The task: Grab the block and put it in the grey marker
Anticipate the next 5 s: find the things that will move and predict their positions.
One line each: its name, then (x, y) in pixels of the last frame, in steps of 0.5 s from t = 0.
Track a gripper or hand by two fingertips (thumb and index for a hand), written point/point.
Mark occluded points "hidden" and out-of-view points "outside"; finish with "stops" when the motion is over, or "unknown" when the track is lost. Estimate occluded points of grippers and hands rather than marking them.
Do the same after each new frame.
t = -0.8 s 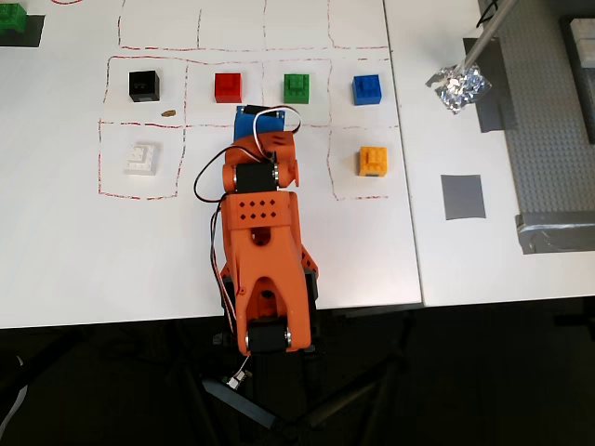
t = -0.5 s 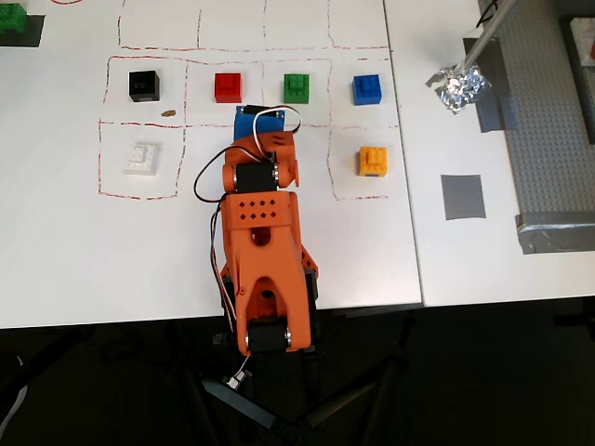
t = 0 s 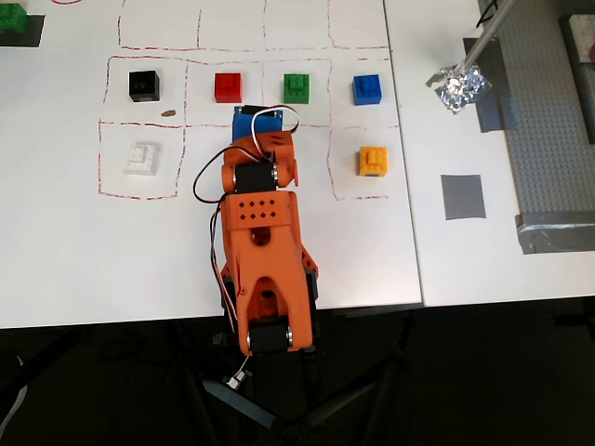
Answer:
human hand: (591, 55)/(593, 44) outside outside outside outside outside (589, 72)/(581, 47) outside outside outside outside
gripper: (253, 115)/(253, 115) (253, 115)/(253, 115) (269, 115)/(269, 115) (300, 83)/(300, 83) (335, 85)/(337, 90) (343, 78)/(355, 107) (349, 88)/(362, 123) (350, 90)/(363, 126) (355, 84)/(362, 106) (350, 99)/(359, 120) (345, 102)/(367, 116)

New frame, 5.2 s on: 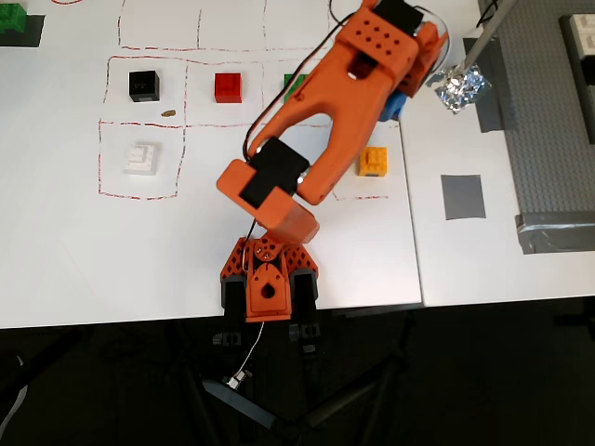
gripper: (371, 109)/(397, 118) (446, 167)/(473, 173) (446, 203)/(472, 207) (448, 209)/(472, 211) (441, 213)/(473, 215) (431, 179)/(485, 185) (332, 147)/(362, 147) (284, 87)/(284, 87) (256, 112)/(256, 112) stops

